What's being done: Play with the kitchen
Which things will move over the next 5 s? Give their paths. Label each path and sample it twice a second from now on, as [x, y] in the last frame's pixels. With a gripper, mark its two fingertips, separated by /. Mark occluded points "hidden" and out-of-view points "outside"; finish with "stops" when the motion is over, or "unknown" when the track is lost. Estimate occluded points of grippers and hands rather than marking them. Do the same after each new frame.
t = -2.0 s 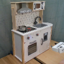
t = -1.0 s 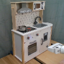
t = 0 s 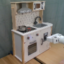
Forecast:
gripper: [46, 37]/[51, 35] [46, 31]/[51, 30] [47, 26]/[51, 24] [47, 21]/[51, 20] [47, 16]/[51, 16] [45, 15]/[49, 15] [44, 13]/[48, 13] [44, 11]/[48, 11] [44, 9]/[47, 9] [41, 8]/[45, 8] [39, 8]/[43, 8]

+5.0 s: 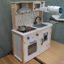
gripper: [39, 8]/[43, 8] [39, 9]/[42, 9] [38, 8]/[41, 8] [36, 8]/[40, 7] [34, 9]/[38, 8] [33, 8]/[37, 8] [32, 8]/[36, 8] [35, 8]/[35, 8] [33, 8]/[37, 8] [33, 8]/[37, 8] [34, 7]/[37, 7]

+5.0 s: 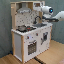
white toy microwave door: [39, 6] [39, 6] [39, 6] [40, 6] [40, 6] [41, 6] stops
gripper: [34, 7]/[37, 7] [35, 7]/[36, 7] [36, 7]/[36, 7] [38, 7]/[38, 7] [39, 7]/[39, 7] [41, 8]/[41, 8] [40, 7]/[43, 8] [41, 6]/[44, 6] [44, 4]/[47, 4] [45, 3]/[49, 4] [46, 3]/[49, 4]

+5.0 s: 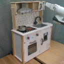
gripper: [46, 3]/[49, 4] [44, 3]/[48, 5] [43, 4]/[46, 5] [43, 4]/[46, 6] [43, 4]/[45, 6] [42, 4]/[45, 7] [42, 4]/[44, 7] [41, 4]/[43, 8] [40, 5]/[41, 10] [39, 6]/[40, 11] [39, 6]/[40, 12]

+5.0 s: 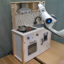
white toy microwave door: [41, 6] [41, 6] [41, 6] [41, 6] [41, 6] [41, 6] [41, 6] [41, 6] [41, 6] [42, 6] [44, 6]
gripper: [39, 6]/[40, 12] [40, 5]/[40, 11] [40, 5]/[40, 10] [40, 4]/[40, 10] [39, 3]/[39, 9] [38, 4]/[38, 10] [36, 4]/[36, 10] [36, 6]/[36, 8] [35, 7]/[35, 7] [39, 6]/[39, 6] [43, 6]/[43, 6]

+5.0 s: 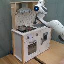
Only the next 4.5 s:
white toy microwave door: [44, 6] [45, 6] [47, 6] [49, 6] [50, 6] stops
gripper: [43, 6]/[43, 6] [45, 7]/[45, 7] [47, 8]/[47, 8] [51, 7]/[51, 7] [52, 7]/[52, 7] [52, 4]/[51, 10] [52, 4]/[50, 10] [50, 5]/[49, 11] [48, 6]/[48, 12] [46, 9]/[47, 15]

